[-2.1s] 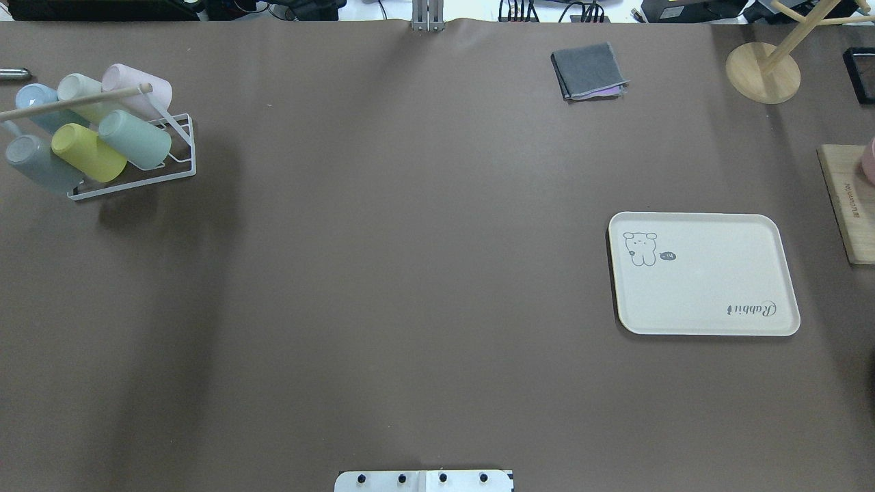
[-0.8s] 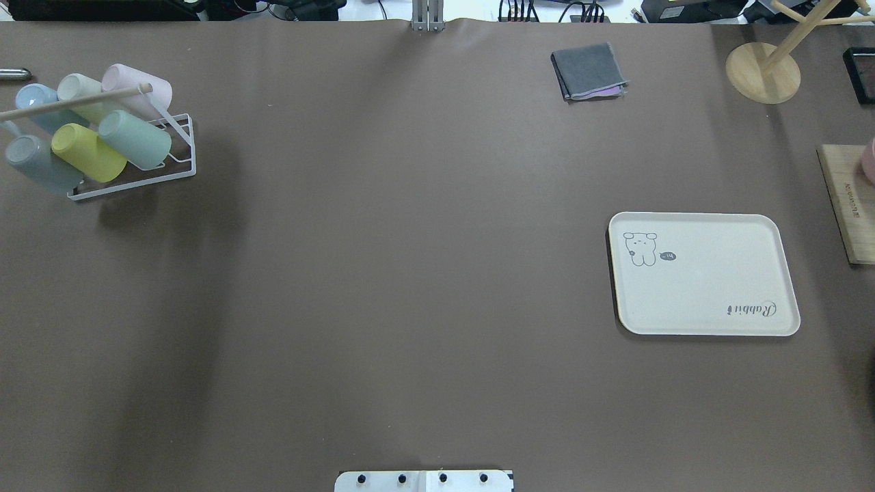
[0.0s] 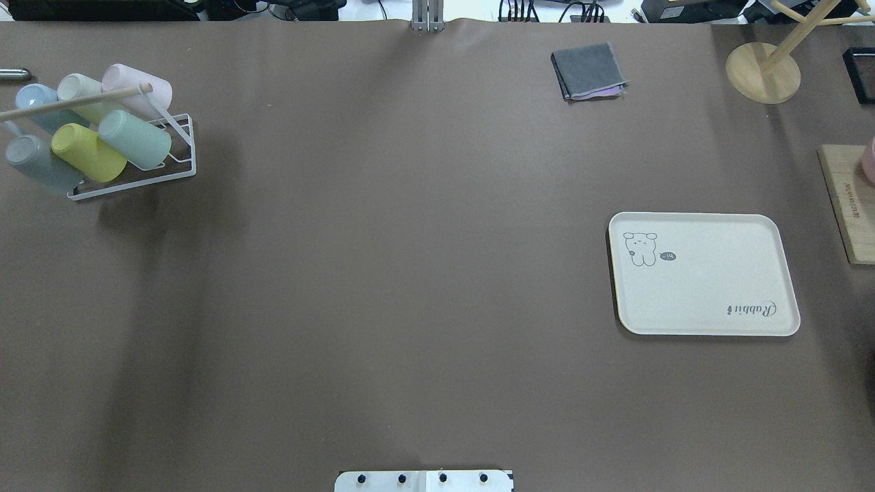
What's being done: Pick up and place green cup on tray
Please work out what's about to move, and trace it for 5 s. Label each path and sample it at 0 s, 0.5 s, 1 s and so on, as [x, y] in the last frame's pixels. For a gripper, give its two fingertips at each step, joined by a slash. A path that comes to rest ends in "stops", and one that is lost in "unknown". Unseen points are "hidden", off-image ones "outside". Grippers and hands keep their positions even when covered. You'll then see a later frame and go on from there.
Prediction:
robot's left gripper: outside outside outside outside outside/[12, 149] [61, 95]/[68, 161] [126, 117]/[103, 170] [151, 130]/[111, 174] [160, 137]/[116, 175] [167, 135]/[124, 171] [169, 138]/[128, 170]
robot's right gripper: outside [874, 213]/outside [813, 233]/[866, 235] [773, 255]/[822, 256] [767, 264]/[806, 264] [774, 269]/[800, 269] [775, 270]/[801, 270] [773, 269]/[799, 269] [773, 268]/[795, 269] stops

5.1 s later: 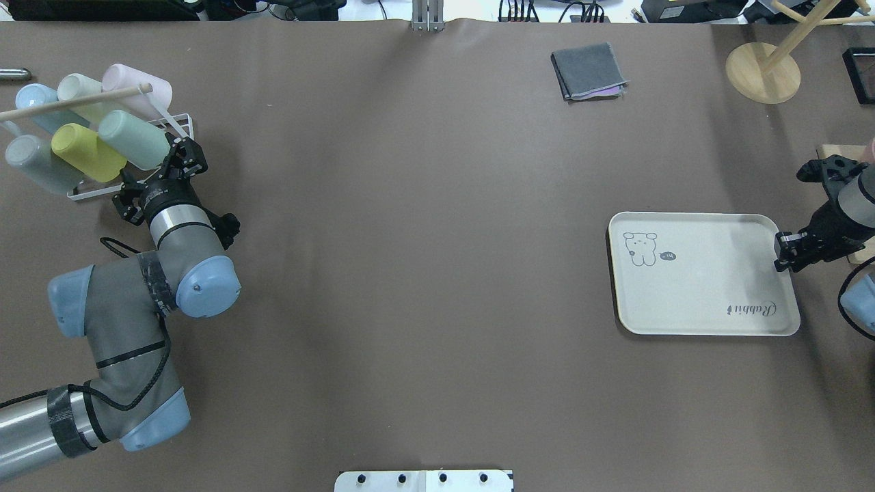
white rabbit tray: [704, 273] [704, 273] [699, 274] [670, 264] [624, 234] [558, 212] [472, 246] [441, 274] [432, 284] [425, 292] [425, 290]
robot's left gripper: [169, 137]/[127, 170] [164, 131]/[123, 163] [170, 127]/[128, 157] [163, 122]/[121, 151] [155, 118]/[115, 148] [153, 121]/[113, 150] [152, 122]/[114, 149] [151, 122]/[120, 144] [153, 120]/[123, 140] [153, 117]/[122, 136] [153, 111]/[121, 130]
robot's right gripper: [776, 269]/[791, 269] [778, 269]/[788, 269] [778, 266]/[780, 266] [757, 259]/[759, 259] [706, 216]/[708, 216] [633, 196]/[635, 196] [551, 233]/[554, 233] [525, 259]/[527, 259] [512, 267]/[514, 267] stops

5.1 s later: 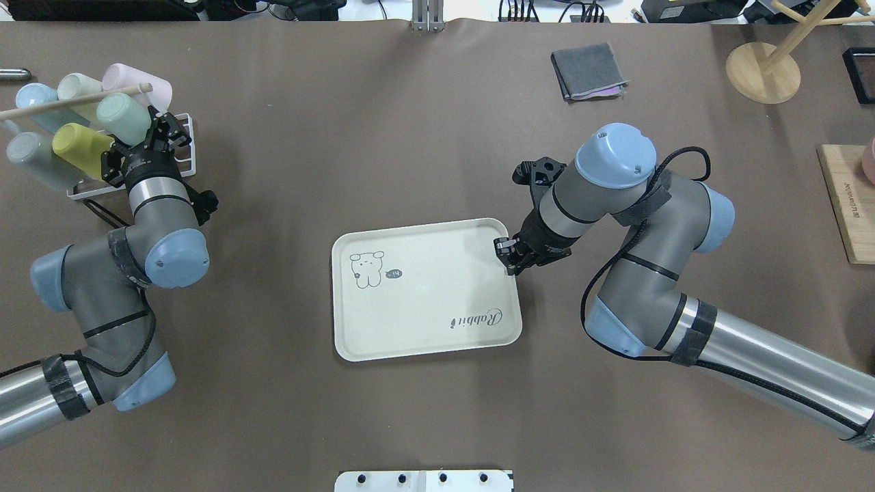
mint green cup: [129, 124] [118, 122] [111, 119] [114, 108] [117, 98] [124, 90] [132, 83] [144, 81] [169, 95] [192, 101] [247, 115]
robot's left gripper: [151, 111]/[120, 130] [143, 108]/[109, 126] [135, 106]/[98, 122] [136, 99]/[99, 115] [143, 87]/[104, 103] [151, 74]/[112, 91] [161, 68]/[123, 87] [174, 71]/[142, 94] [196, 80]/[173, 107] [222, 82]/[209, 115] [271, 92]/[268, 131]
robot's right gripper: [510, 272]/[512, 272] [510, 271]/[513, 271] [511, 271]/[513, 271] [512, 272]/[516, 272] [503, 261]/[534, 263] [541, 235]/[575, 238] [617, 212]/[656, 213] [732, 205]/[778, 201] outside outside outside

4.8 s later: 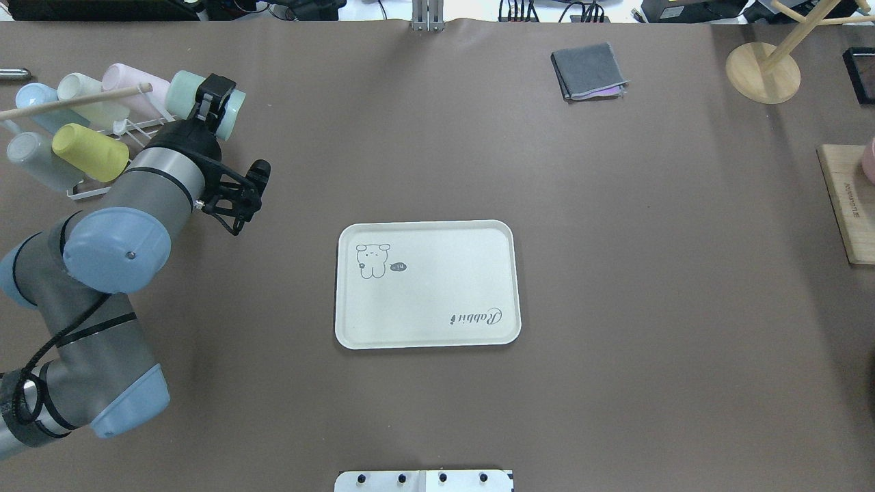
mint green cup: [205, 104] [296, 133] [369, 176] [414, 209] [427, 222] [433, 232] [433, 242] [434, 252] [435, 258] [433, 261] [430, 263]
robot's left gripper: [246, 84]/[238, 121] [305, 104]/[310, 145] [370, 157]/[388, 195] [414, 193]/[436, 225] [435, 205]/[455, 237] [430, 214]/[448, 246] [430, 227]/[447, 259] [435, 239]/[451, 271] [437, 242]/[452, 274] [436, 243]/[451, 274] [430, 238]/[451, 281]

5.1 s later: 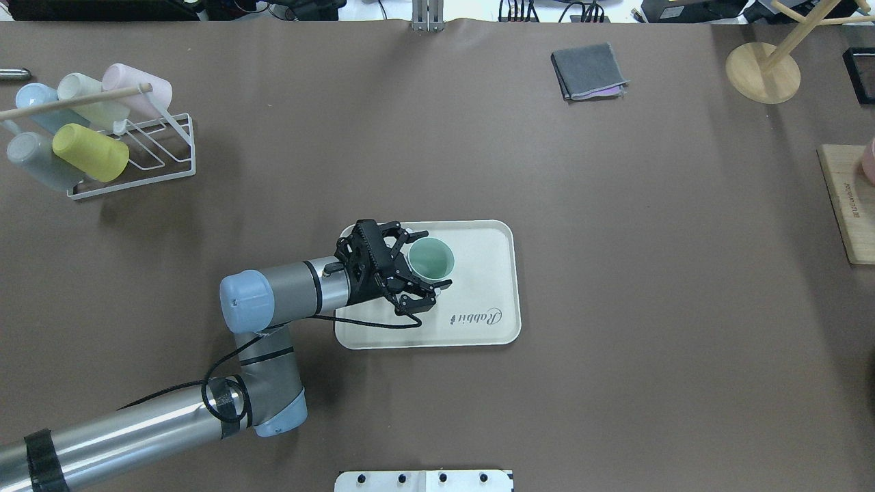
mint green cup: [429, 264] [420, 266] [410, 268] stops
robot's left gripper: [429, 238]/[450, 281] [420, 238]/[440, 283] [408, 238]/[429, 283] [418, 226]/[442, 273] [395, 171]/[424, 216] [322, 110]/[350, 159] [226, 48]/[257, 103] outside/[163, 50] outside/[39, 49] outside outside

